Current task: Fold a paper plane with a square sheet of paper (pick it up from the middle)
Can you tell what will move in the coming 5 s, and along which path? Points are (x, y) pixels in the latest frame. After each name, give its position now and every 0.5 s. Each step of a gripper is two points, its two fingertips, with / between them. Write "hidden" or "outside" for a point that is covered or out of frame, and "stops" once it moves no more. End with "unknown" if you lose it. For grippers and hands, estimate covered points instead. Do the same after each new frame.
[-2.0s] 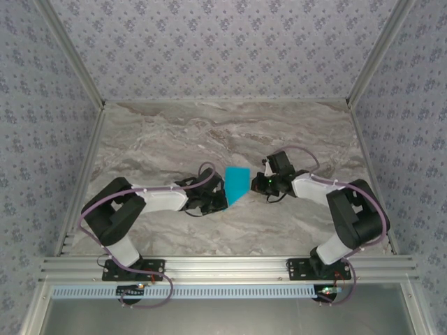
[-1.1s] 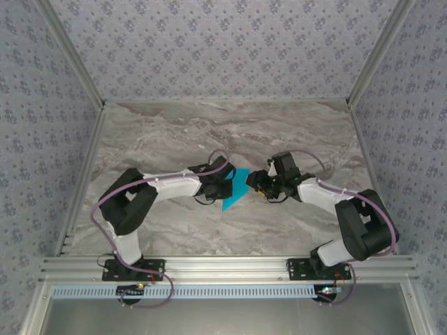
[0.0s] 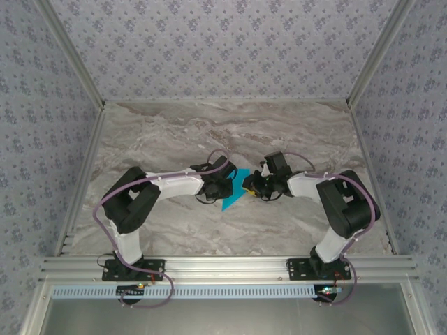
cyan folded paper: (235, 185) (235, 183) (237, 180) (243, 182) (248, 186) (249, 187) (251, 188) stops
robot's left gripper: (225, 193)/(225, 193) (220, 190)/(222, 190) (206, 179)/(221, 178) (201, 179)/(224, 181) (220, 189)/(238, 200) (234, 192)/(246, 205) (241, 195)/(247, 203) (242, 198)/(245, 201) stops
robot's right gripper: (242, 187)/(245, 190) (240, 188)/(240, 189) (242, 184)/(243, 185) (244, 172)/(244, 172) (254, 187)/(254, 187) (253, 190)/(254, 190) (253, 192)/(254, 192) (252, 187)/(256, 193) (259, 177)/(270, 188) (257, 183)/(265, 190) (253, 187)/(259, 192)

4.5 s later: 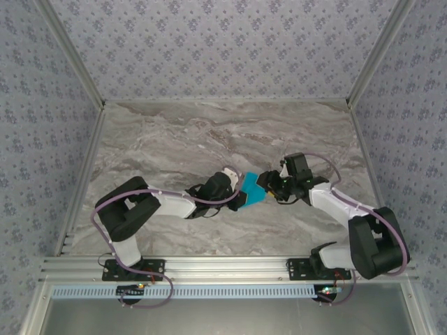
robot's right gripper: (257, 183)/(265, 190) (253, 187)/(259, 192) (251, 189)/(258, 195) (251, 188)/(257, 193) (252, 188)/(258, 192) (251, 191)/(258, 194) stops

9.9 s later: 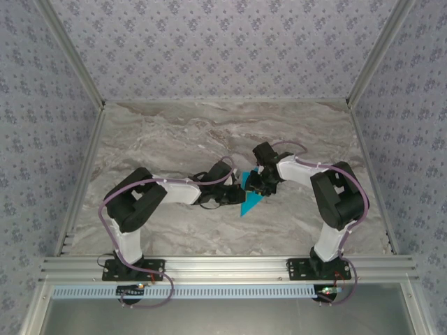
robot's right gripper: (249, 194)/(258, 196) (248, 194)/(258, 197) (248, 194)/(258, 196) (253, 187)/(262, 190) (249, 190)/(250, 190) stops

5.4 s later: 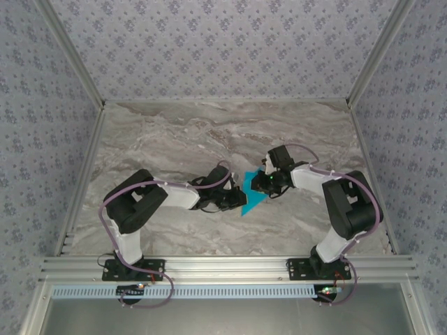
robot's right gripper: (251, 188)/(255, 190) (251, 184)/(265, 186) (253, 183)/(264, 184) (256, 183)/(265, 184) (257, 184)/(265, 184) (257, 184)/(265, 184) (256, 183)/(265, 184) (253, 178)/(256, 178) (250, 195)/(250, 196) (250, 195)/(250, 195) (259, 180)/(259, 181)

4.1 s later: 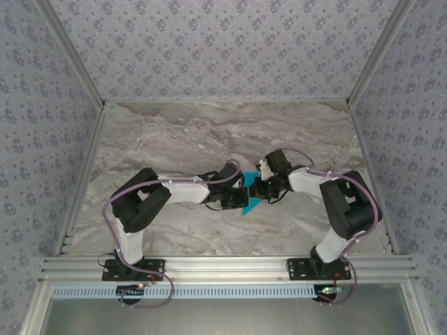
robot's left gripper: (246, 205)/(246, 205) (246, 205)/(246, 205) (247, 204)/(247, 204) (247, 204)/(247, 204) (246, 205)/(246, 205) (244, 206)/(244, 206) (243, 207)/(244, 207) (243, 207)/(243, 207) (241, 196)/(243, 196) (245, 200)/(246, 200) (244, 206)/(245, 206)
robot's right gripper: (249, 195)/(249, 195) (251, 194)/(251, 194) (261, 177)/(261, 177) (269, 165)/(269, 165) (252, 182)/(253, 182) (257, 178)/(258, 178) (268, 164)/(269, 165) (249, 191)/(250, 191) stops

